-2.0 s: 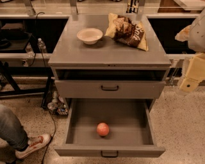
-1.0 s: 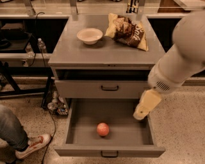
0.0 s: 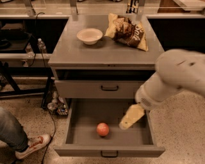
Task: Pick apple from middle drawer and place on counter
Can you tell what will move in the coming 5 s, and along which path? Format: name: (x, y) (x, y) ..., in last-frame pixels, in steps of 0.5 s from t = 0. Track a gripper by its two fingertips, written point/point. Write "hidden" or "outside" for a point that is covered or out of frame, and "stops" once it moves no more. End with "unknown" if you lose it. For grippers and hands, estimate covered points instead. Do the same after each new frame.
robot gripper: (122, 127)/(137, 94) (112, 130)/(128, 102) (102, 133)/(119, 110) (95, 136)/(112, 115) (94, 136)/(109, 114) (94, 135)/(107, 113) (94, 130)/(105, 110) (95, 131)/(107, 112) (96, 132)/(106, 117) (97, 133)/(105, 120) (98, 130)/(105, 119)

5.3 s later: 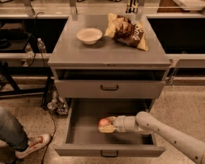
red apple: (105, 125) (110, 120) (114, 115) (120, 108) (124, 101) (128, 90) (131, 80) (133, 69) (135, 58) (132, 53) (129, 48)
robot gripper: (99, 129)/(104, 119) (104, 125)/(109, 114) (108, 120)/(114, 108) (114, 114)/(119, 100) (117, 108)/(122, 93) (121, 97)/(128, 82) (123, 86)/(131, 71) (125, 76)/(133, 60) (127, 65)/(135, 48) (124, 60)/(132, 44) (121, 54)/(129, 40)

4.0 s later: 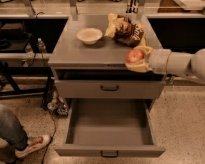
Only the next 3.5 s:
red apple: (135, 58) (132, 53) (129, 48) (127, 45) (127, 46) (126, 45) (125, 44) (125, 44)
robot gripper: (127, 65)/(135, 48) (124, 60)/(132, 44) (121, 54)/(129, 40) (119, 51)/(128, 37) (119, 51)/(128, 38) (119, 55)/(133, 36) (123, 56)/(141, 31) (127, 55)/(146, 29)

